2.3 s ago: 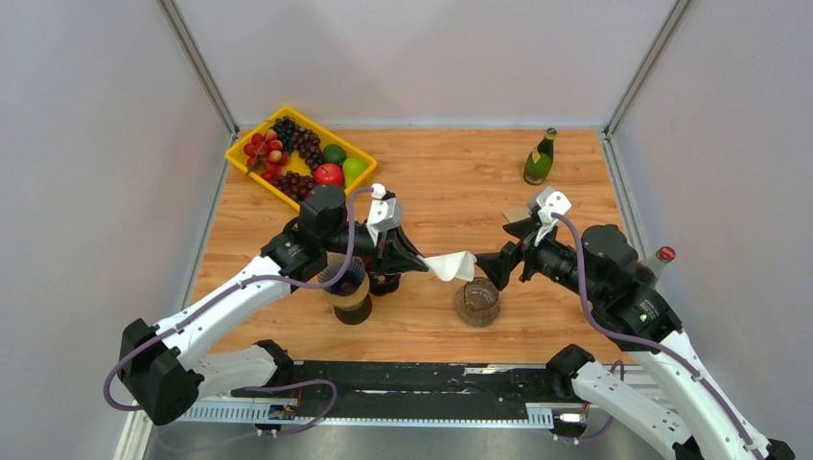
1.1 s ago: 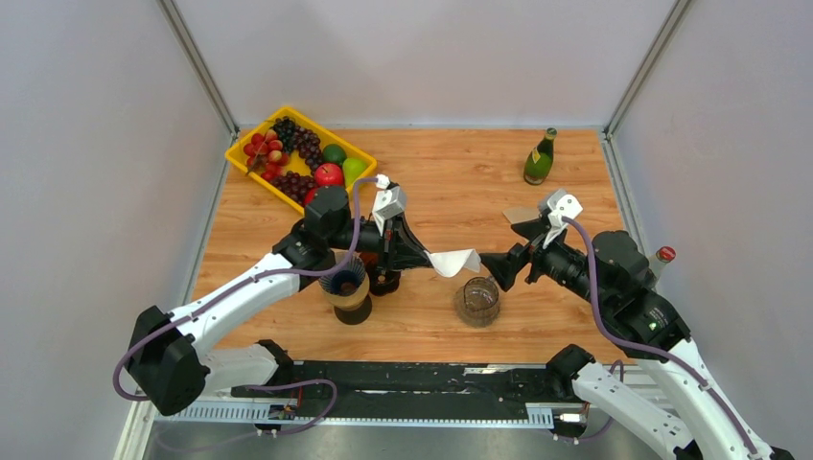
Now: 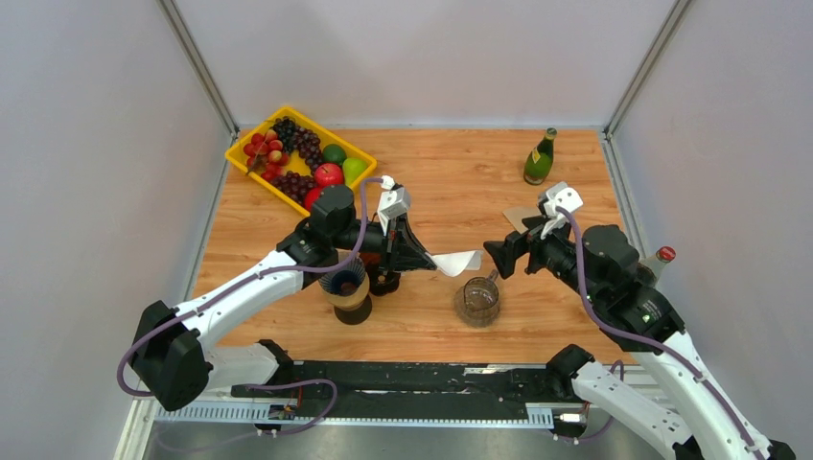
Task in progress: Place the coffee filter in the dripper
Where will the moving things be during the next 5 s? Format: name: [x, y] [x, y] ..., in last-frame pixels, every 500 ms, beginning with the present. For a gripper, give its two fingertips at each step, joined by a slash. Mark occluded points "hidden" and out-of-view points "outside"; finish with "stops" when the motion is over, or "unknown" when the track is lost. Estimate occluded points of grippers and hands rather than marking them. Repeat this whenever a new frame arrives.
robot's right gripper: [485, 243]/[521, 220] [485, 246]/[520, 223] [485, 246]/[521, 223] [479, 252]/[512, 227] [480, 255]/[512, 230] [475, 261]/[506, 234] [480, 260]/[511, 233] [478, 262]/[509, 236] [473, 253]/[506, 230] stops

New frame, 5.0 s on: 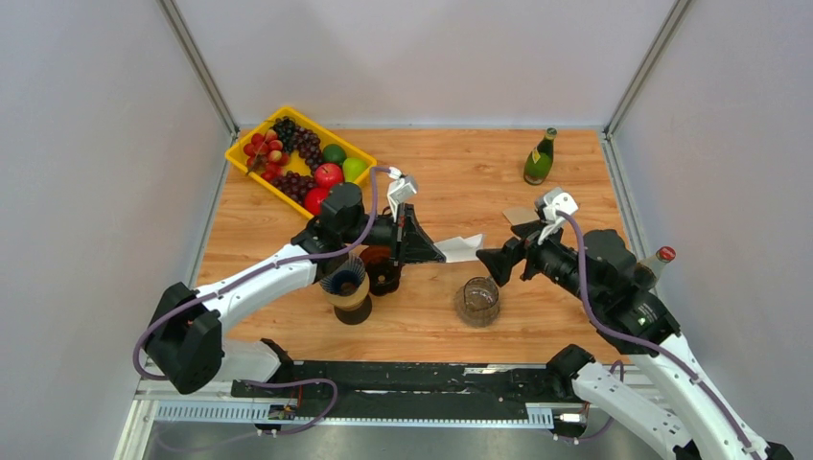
white paper coffee filter: [459, 249] [459, 264] [459, 252] [460, 238] [465, 221] stops
robot's left gripper: [445, 258]/[445, 258] [444, 270]/[444, 270] [442, 270]/[442, 271] [441, 232]/[445, 258] [448, 226]/[449, 228] [448, 220]/[448, 220] [443, 224]/[443, 224] stops
robot's right gripper: [477, 251]/[510, 228] [464, 262]/[488, 232] [463, 257]/[463, 257] [468, 248]/[468, 248] [470, 234]/[470, 234] [468, 231]/[495, 220] [502, 218]/[541, 216] [484, 232]/[521, 224] [483, 234]/[520, 224] [481, 232]/[518, 222] [477, 225]/[513, 217]

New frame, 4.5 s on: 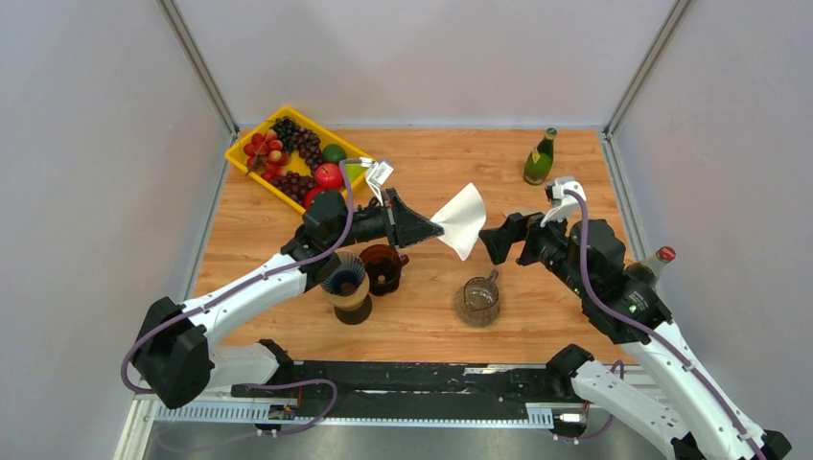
white paper coffee filter: [461, 221] [460, 219] [461, 228] [460, 236] [458, 241] [458, 251] stops
robot's left gripper: [443, 229]/[443, 229] [444, 230]/[444, 230] [441, 235]/[441, 235] [439, 238]/[439, 238] [440, 238]/[440, 238] [442, 245]/[442, 245] stops
robot's right gripper: [481, 231]/[517, 222] [477, 225]/[513, 217] [501, 215]/[542, 214] [483, 217]/[521, 208] [477, 222]/[513, 208] [457, 235]/[488, 216] [483, 220]/[521, 205] [486, 236]/[521, 216] [482, 242]/[516, 221] [490, 240]/[526, 221] [487, 244]/[523, 224]

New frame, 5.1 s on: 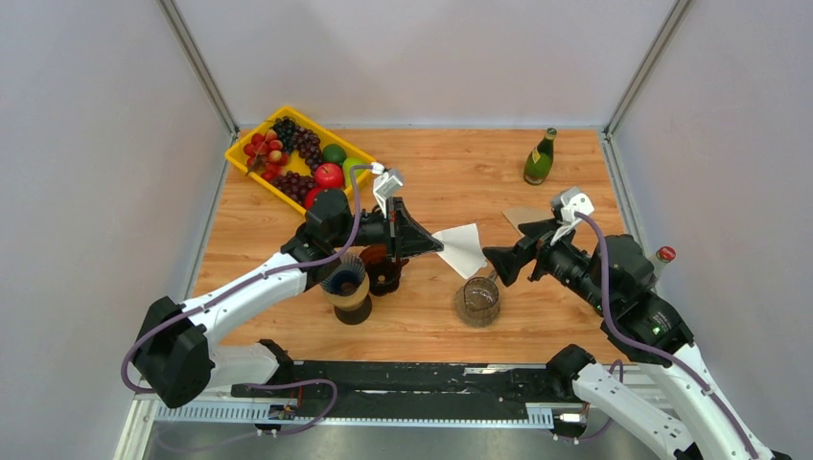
white paper coffee filter: [461, 250] [455, 253] [457, 237] [454, 233] [455, 236] [450, 238] [450, 247] [449, 242] [446, 226] stops
robot's left gripper: [443, 246]/[443, 246] [445, 247]/[445, 247] [437, 231]/[437, 231] [436, 235]/[436, 235] [436, 242]/[436, 242] [428, 228]/[436, 254] [440, 225]/[447, 249] [446, 236]/[446, 236] [438, 222]/[438, 222] stops
robot's right gripper: [483, 248]/[517, 226] [456, 256]/[481, 229] [482, 228]/[517, 214] [464, 254]/[490, 224] [458, 227]/[458, 227] [457, 222]/[457, 222] [452, 235]/[452, 235] [458, 234]/[481, 221] [481, 250]/[515, 240] [474, 247]/[507, 237] [471, 242]/[503, 231]

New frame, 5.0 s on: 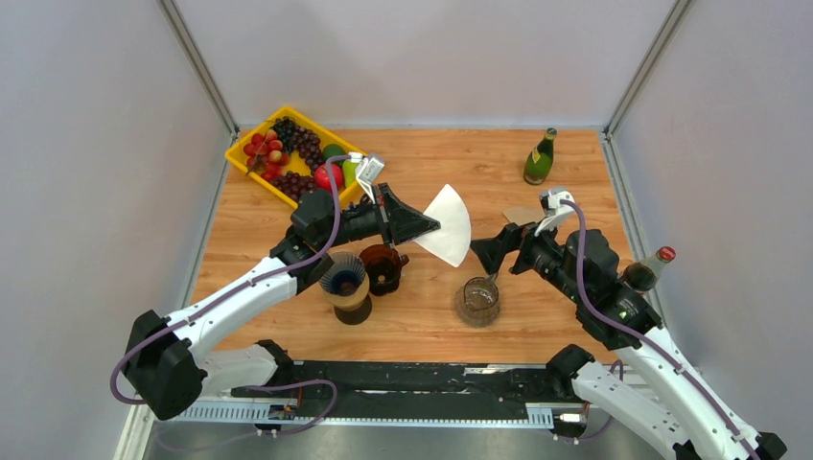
white paper coffee filter: [446, 226] [446, 227] [447, 230] [448, 242] [446, 244] [447, 248] [445, 251] [446, 245] [453, 227] [462, 216] [460, 220]
robot's left gripper: [439, 223]/[439, 223] [439, 224]/[439, 224] [441, 225]/[441, 225] [443, 237]/[443, 237] [442, 238]/[442, 238] [442, 243]/[442, 243] [440, 245]/[440, 245] [439, 244]/[439, 245] [411, 201]/[433, 216] [423, 215]/[452, 231] [429, 218]/[461, 233]
robot's right gripper: [471, 242]/[503, 231] [470, 244]/[502, 233] [464, 245]/[493, 231] [451, 244]/[472, 224] [441, 245]/[449, 232] [448, 258]/[456, 243] [442, 253]/[446, 245] [445, 254]/[445, 254] [459, 221]/[459, 221] [464, 220]/[464, 220] [458, 226]/[458, 226]

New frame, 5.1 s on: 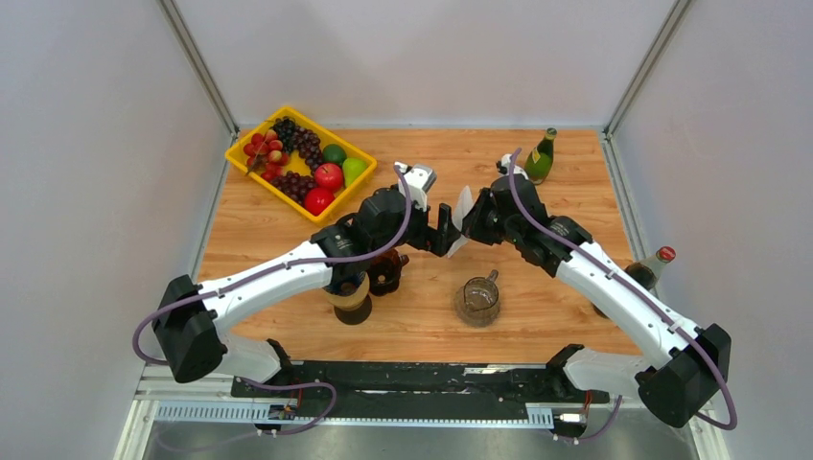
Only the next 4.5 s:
white paper coffee filter: [460, 221] [451, 227] [450, 232] [453, 230] [454, 227] [454, 224] [455, 221] [448, 225] [447, 226] [441, 217]
robot's left gripper: [428, 218]/[460, 233] [415, 215]/[450, 227] [409, 207]/[446, 218] [408, 211]/[444, 222] [412, 198]/[450, 203] [417, 204]/[453, 210] [421, 212]/[449, 218] [425, 216]/[431, 217] [425, 219]/[428, 219] [422, 209]/[422, 209]
robot's right gripper: [458, 226]/[458, 226] [453, 230]/[453, 230] [451, 234]/[451, 234] [457, 226]/[457, 226] [452, 232]/[452, 232] [459, 223]/[459, 223] [463, 219]/[463, 219] [467, 217]/[467, 217] [470, 218]/[471, 218] [448, 222]/[484, 220]

